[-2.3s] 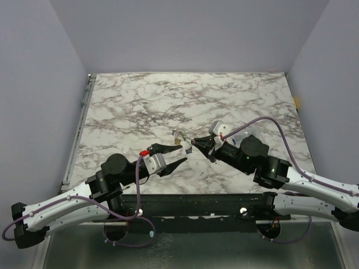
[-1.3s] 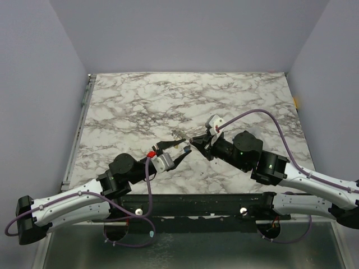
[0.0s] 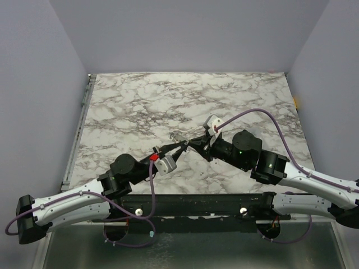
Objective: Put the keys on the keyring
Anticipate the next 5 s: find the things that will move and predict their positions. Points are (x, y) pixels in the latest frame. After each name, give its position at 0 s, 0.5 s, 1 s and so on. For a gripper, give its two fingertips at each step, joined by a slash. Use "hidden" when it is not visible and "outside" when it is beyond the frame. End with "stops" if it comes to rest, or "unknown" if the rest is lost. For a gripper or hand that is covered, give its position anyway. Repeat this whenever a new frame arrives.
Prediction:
metal keyring disc with tagged keys: (187, 142) (187, 144) (190, 150) (190, 151) (193, 157) (194, 161) (195, 165) (194, 166) (191, 167) (192, 161) (188, 163)
robot's left gripper: (187, 142)/(189, 144) (187, 143)/(187, 143) (187, 144)/(187, 144) (186, 148)/(186, 148) (189, 153)/(189, 153) (192, 158)/(192, 158) (192, 160)/(192, 160) (193, 161)/(193, 161) (190, 156)/(192, 165) (189, 153)/(193, 164) (191, 159)/(192, 160)
robot's right gripper: (189, 142)/(190, 141) (189, 144)/(190, 142) (185, 151)/(189, 144) (187, 160)/(193, 145) (195, 162)/(199, 146) (194, 163)/(196, 151) (194, 161)/(194, 156) (193, 160)/(193, 159) (194, 159)/(194, 159) (197, 156)/(197, 156) (193, 158)/(193, 158)

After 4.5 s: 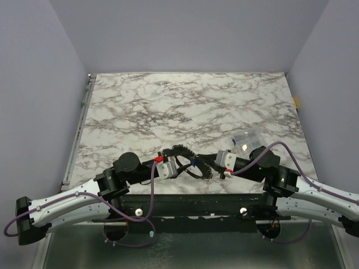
metal keyring disc with tagged keys: (192, 161) (188, 163) (195, 166) (192, 168) (194, 170) (197, 171) (196, 170) (194, 171) stops
robot's left gripper: (190, 153)/(193, 164) (191, 159)/(192, 160) (192, 158)/(192, 159) (190, 155)/(193, 163) (189, 155)/(192, 165) (191, 157)/(193, 167) (191, 162)/(192, 164) (191, 164)/(191, 164) stops
robot's right gripper: (197, 156)/(197, 156) (193, 158)/(193, 158) (192, 156)/(192, 156) (191, 157)/(191, 157) (190, 161)/(190, 161) (190, 161)/(190, 161) (188, 162)/(188, 162) (187, 165)/(188, 163) (193, 166)/(195, 154) (197, 168)/(198, 155) (196, 166)/(196, 156)

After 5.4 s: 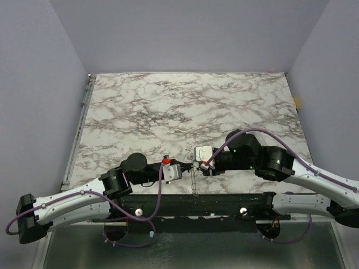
robot's left gripper: (193, 166)/(193, 166) (193, 165)/(193, 166) (193, 165)/(193, 165) (192, 166)/(192, 166) (192, 166)/(192, 166) (191, 166)/(191, 166) (190, 158)/(193, 168) (191, 160)/(192, 164) (190, 159)/(191, 162) (189, 159)/(190, 162) (187, 154)/(190, 165)
robot's right gripper: (197, 169)/(197, 159) (195, 170)/(194, 161) (191, 166)/(191, 158) (190, 165)/(190, 162) (191, 165)/(191, 160) (191, 163)/(191, 163) (197, 162)/(197, 162) (193, 160)/(193, 160) (192, 158)/(192, 158) (186, 158)/(186, 158) (187, 159)/(187, 158)

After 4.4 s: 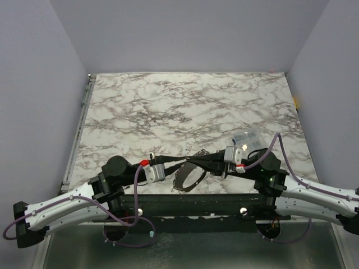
robot's left gripper: (189, 159)/(190, 162) (187, 155)/(190, 164) (187, 159)/(189, 168) (189, 165)/(190, 168) (189, 168)/(189, 168) (191, 167)/(191, 168) (191, 168)/(191, 168) (191, 168)/(191, 168) (191, 168)/(191, 168) (190, 166)/(191, 171) (187, 154)/(191, 171)
robot's right gripper: (187, 159)/(187, 159) (186, 158)/(186, 158) (185, 165)/(185, 165) (184, 164)/(184, 164) (185, 169)/(185, 165) (191, 162)/(192, 151) (194, 172)/(193, 164) (193, 171)/(192, 163) (190, 170)/(189, 162) (189, 168)/(189, 168) (193, 160)/(193, 160)

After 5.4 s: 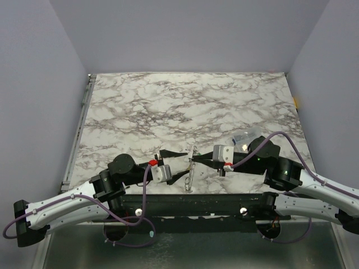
metal keyring disc with tagged keys: (191, 169) (192, 168) (188, 172) (187, 173) (188, 172) (191, 169) (199, 168) (213, 164) (207, 161) (193, 136) (180, 110)
robot's left gripper: (188, 155)/(191, 170) (190, 158)/(192, 167) (191, 162)/(191, 163) (191, 162)/(191, 163) (191, 162)/(191, 162) (190, 159)/(191, 164) (184, 146)/(192, 171) (164, 128)/(182, 145) (147, 120)/(169, 131) (145, 121)/(166, 131) (133, 119)/(157, 126)
robot's right gripper: (192, 158)/(192, 158) (190, 159)/(190, 159) (189, 161)/(189, 161) (190, 162)/(190, 162) (191, 160)/(191, 160) (195, 157)/(195, 157) (204, 156)/(204, 156) (217, 152)/(217, 152) (210, 150)/(210, 150) (194, 140)/(194, 140) (171, 105)/(171, 105)

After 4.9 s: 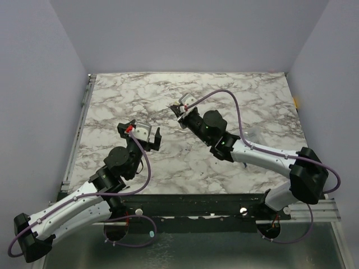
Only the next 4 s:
metal keyring disc with tagged keys: (180, 110) (179, 135) (180, 153) (181, 156) (181, 156) (181, 154) (179, 147) stops
robot's left gripper: (135, 119)/(158, 127) (132, 119)/(155, 126) (131, 119)/(155, 126) (132, 119)/(156, 126) (143, 121)/(165, 130) (150, 125)/(169, 135) (145, 123)/(164, 132) (130, 119)/(152, 124) (122, 118)/(144, 121)
robot's right gripper: (171, 107)/(172, 107) (188, 144)/(188, 144) (194, 155)/(196, 154) (195, 144)/(206, 139) (189, 149)/(200, 146) (184, 150)/(195, 147) (174, 127)/(185, 120) (203, 105)/(222, 100) (229, 115)/(248, 112)

